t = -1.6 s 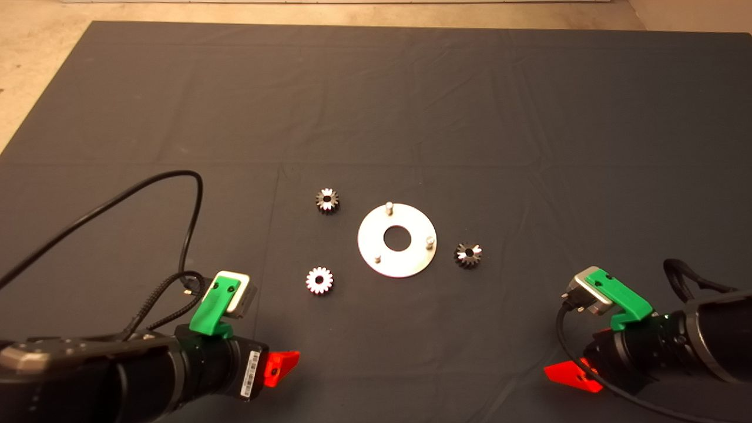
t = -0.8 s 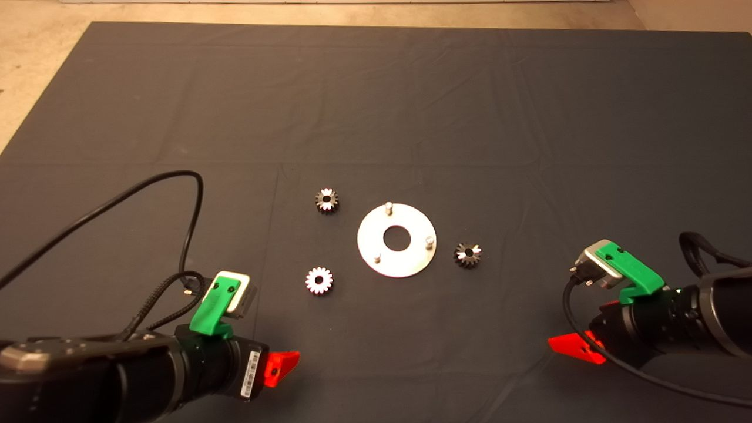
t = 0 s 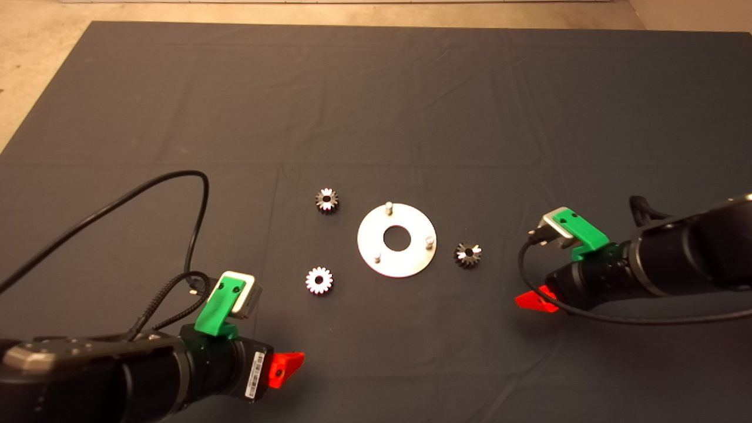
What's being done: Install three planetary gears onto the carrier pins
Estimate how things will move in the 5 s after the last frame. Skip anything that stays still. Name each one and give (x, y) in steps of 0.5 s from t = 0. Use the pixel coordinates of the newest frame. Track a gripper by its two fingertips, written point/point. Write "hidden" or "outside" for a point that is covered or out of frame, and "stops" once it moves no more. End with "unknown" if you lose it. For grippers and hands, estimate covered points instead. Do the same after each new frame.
robot's right gripper: (522, 300)/(567, 276) (501, 295)/(543, 270) (486, 284)/(527, 258) (471, 279)/(510, 254) (469, 283)/(507, 258) (461, 279)/(498, 252) (461, 277)/(498, 251) (458, 270)/(492, 246) (460, 262)/(491, 241) (461, 269)/(489, 250) (458, 269)/(483, 251)

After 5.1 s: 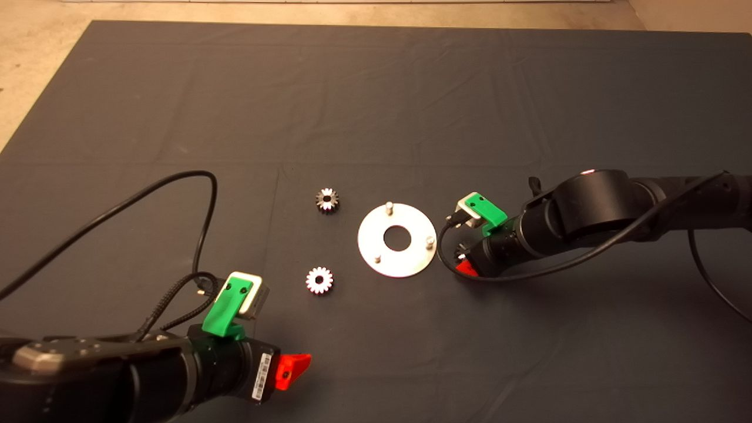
dark metal gear: (468, 255) (467, 254) (466, 254) (466, 254) (466, 254) (466, 254) (466, 254) (466, 254) (470, 235) (472, 221) (457, 226)
robot's right gripper: (458, 268)/(482, 251) (458, 265)/(479, 250) (460, 264)/(478, 251) (462, 262)/(477, 251) (463, 262)/(477, 252) (463, 262)/(476, 251) (464, 262)/(476, 252) (464, 262)/(476, 252) (466, 241)/(478, 231) (468, 225)/(481, 214) (455, 237)/(466, 225)

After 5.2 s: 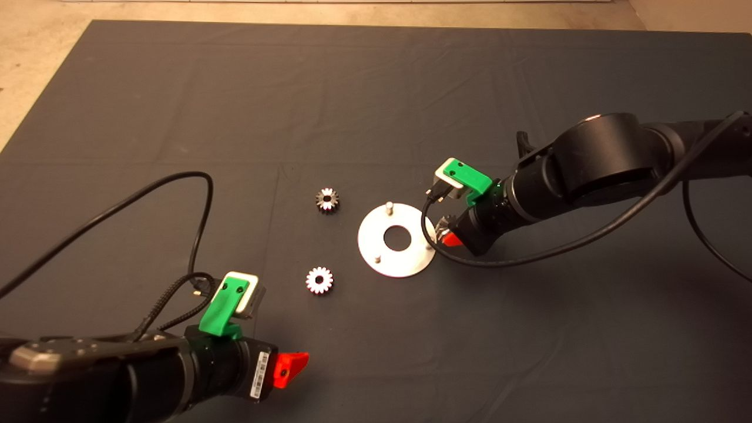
dark metal gear: (449, 230) (445, 234) (442, 238) (437, 240) stops
robot's right gripper: (447, 238)/(458, 226) (442, 240)/(452, 227) (442, 249)/(452, 236) (438, 246)/(448, 234) (425, 245)/(435, 233) (431, 244)/(440, 231) stops

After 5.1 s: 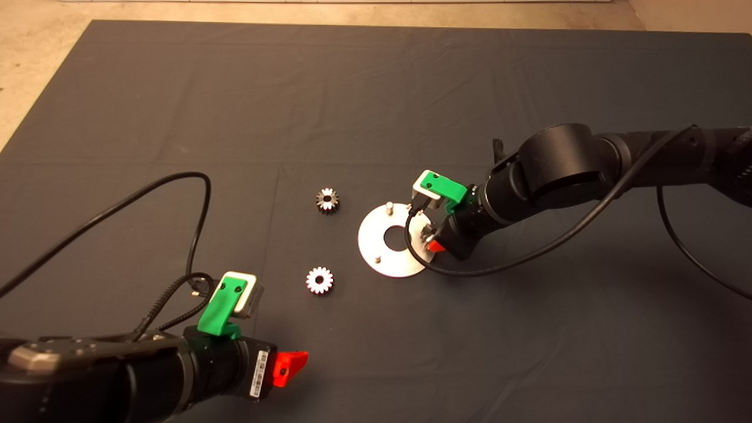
dark metal gear: (432, 237) (432, 237) (432, 236) (431, 238) (430, 241) (431, 247) (431, 251) stops
robot's right gripper: (433, 245)/(442, 231) (433, 245)/(441, 232) (434, 245)/(441, 231) (434, 248)/(441, 234) (433, 250)/(441, 236) (433, 263)/(440, 248) (433, 263)/(440, 249) (433, 264)/(440, 248) (433, 266)/(442, 246) (438, 267)/(450, 241) (458, 279)/(471, 245)

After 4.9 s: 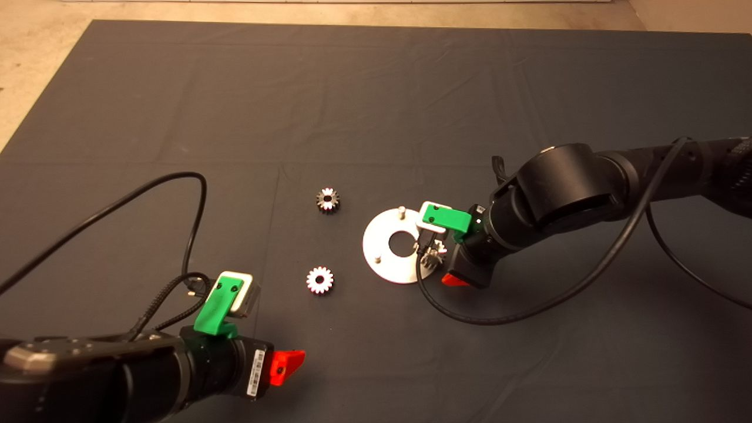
robot's left gripper: (236, 344)/(296, 355) (237, 344)/(296, 355) (237, 342)/(296, 357) (236, 331)/(293, 354) (244, 301)/(298, 321) (257, 281)/(310, 297) (283, 276)/(336, 288) (282, 275)/(335, 287) (287, 271)/(340, 286) (294, 258)/(349, 275) (297, 272)/(351, 288)
robot's right gripper: (447, 279)/(459, 247) (485, 275)/(502, 243) (520, 304)/(547, 277) (521, 298)/(550, 273) (521, 296)/(550, 270) (518, 288)/(547, 264) (517, 279)/(546, 255) (514, 272)/(543, 250) (514, 269)/(543, 247) stops

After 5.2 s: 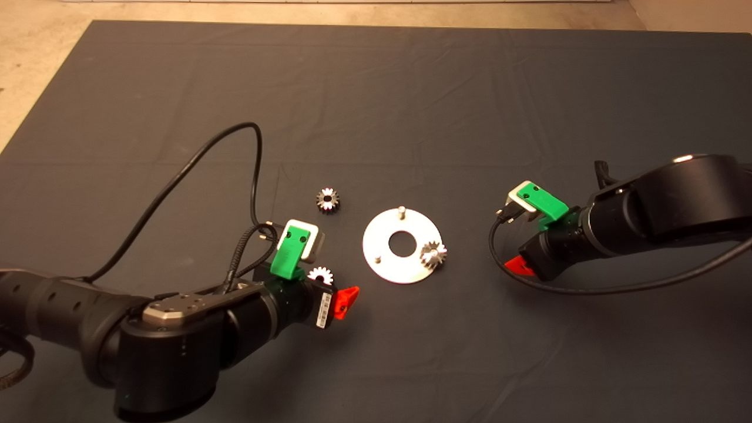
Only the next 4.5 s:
robot's right gripper: (509, 265)/(538, 243) (508, 265)/(537, 242) (508, 266)/(536, 243) (510, 332)/(536, 302) (519, 345)/(546, 318) stops

